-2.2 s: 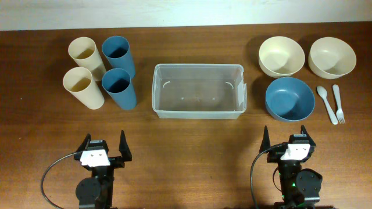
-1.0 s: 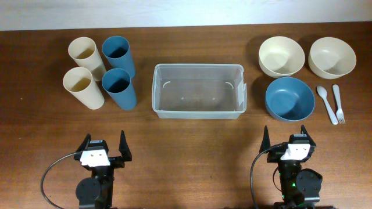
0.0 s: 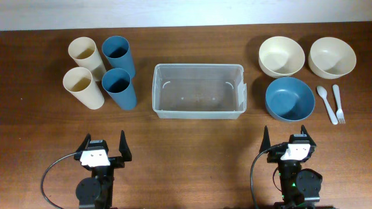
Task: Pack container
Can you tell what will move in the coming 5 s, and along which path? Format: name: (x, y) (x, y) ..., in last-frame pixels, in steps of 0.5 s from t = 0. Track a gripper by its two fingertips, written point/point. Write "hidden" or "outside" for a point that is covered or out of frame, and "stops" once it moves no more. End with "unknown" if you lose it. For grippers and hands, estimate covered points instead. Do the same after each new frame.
blue bowl: (289, 99) (289, 99) (289, 99) (289, 99) (289, 99) (289, 99) (289, 99) (289, 99) (289, 99) (287, 100) (282, 101)
robot's right gripper: (267, 127)/(299, 127) (258, 128)/(286, 126) (254, 129)/(276, 127) (271, 130)/(298, 139) (261, 114)/(287, 129) (289, 109)/(301, 137) (286, 106)/(296, 132) (283, 105)/(293, 129) (285, 110)/(293, 129) (288, 118)/(289, 122) (285, 123)/(285, 123)

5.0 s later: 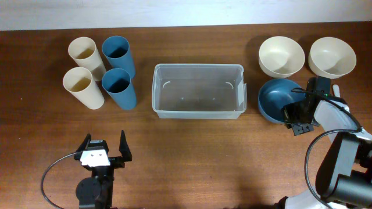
blue bowl: (282, 101) (279, 106) (279, 106) (279, 106) (279, 106) (279, 106) (279, 106) (276, 104) (275, 103) stops
robot's right gripper: (285, 123)/(285, 123) (291, 126)/(291, 126) (303, 121)/(303, 121) (286, 116)/(286, 116) (234, 109)/(234, 109) (287, 91)/(307, 113) (277, 102)/(294, 124) (275, 107)/(288, 124) (275, 110)/(289, 127) (279, 112)/(286, 121) (280, 119)/(281, 120)

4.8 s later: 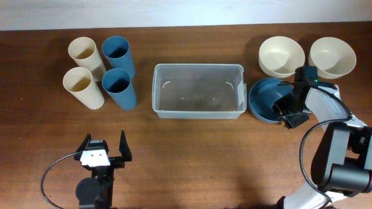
blue bowl: (273, 100) (276, 102) (274, 102) (252, 93) (231, 85) (213, 82) (213, 84) (208, 87) (208, 88) stops
robot's right gripper: (277, 114)/(285, 124) (279, 121)/(279, 121) (297, 121)/(297, 121) (289, 107)/(289, 107) (237, 94)/(237, 94) (228, 98)/(228, 98) (228, 99)/(228, 99) (224, 99)/(225, 100) (225, 99)/(227, 100) (224, 98)/(228, 101) (222, 73)/(244, 86)

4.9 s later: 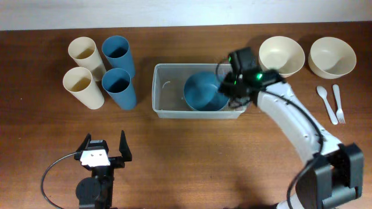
cream bowl: (281, 57) (281, 57) (281, 57) (281, 57) (281, 57) (281, 57) (281, 57) (282, 44) (282, 28) (273, 17) (228, 38)
robot's right gripper: (223, 88)/(235, 95) (294, 51)/(312, 76) (296, 55)/(309, 79) (281, 63)/(292, 85) (280, 67)/(290, 87) (282, 69)/(289, 84) (282, 71)/(290, 86) (283, 78)/(286, 84) (288, 67)/(288, 67) (284, 35)/(284, 35) (238, 53)/(238, 53)

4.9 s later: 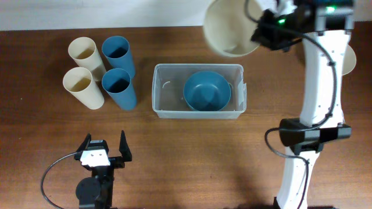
cream bowl: (234, 27) (201, 84) (205, 83) (207, 86) (208, 90) stops
robot's right gripper: (249, 42)/(249, 42) (225, 87)/(225, 87) (228, 86)/(228, 86) (226, 85)/(229, 86) (228, 80)/(238, 82) (313, 37)/(336, 59) (330, 54)/(345, 78) (330, 60)/(343, 83) (339, 65)/(350, 89) (337, 68)/(349, 91) (338, 69)/(349, 89)

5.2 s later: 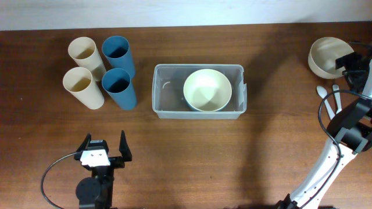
beige bowl: (332, 58) (332, 58) (328, 66) (322, 44) (285, 18) (220, 55) (202, 82) (204, 82) (205, 86) (206, 87) (207, 88)
robot's right gripper: (338, 69)/(348, 89) (334, 76)/(343, 93) (337, 84)/(337, 84) (340, 63)/(340, 63) (304, 18)/(304, 18) (241, 68)/(241, 68) (226, 85)/(226, 85) (227, 81)/(228, 82) (222, 85)/(228, 87) (229, 86)/(234, 87) (231, 86)/(234, 87)

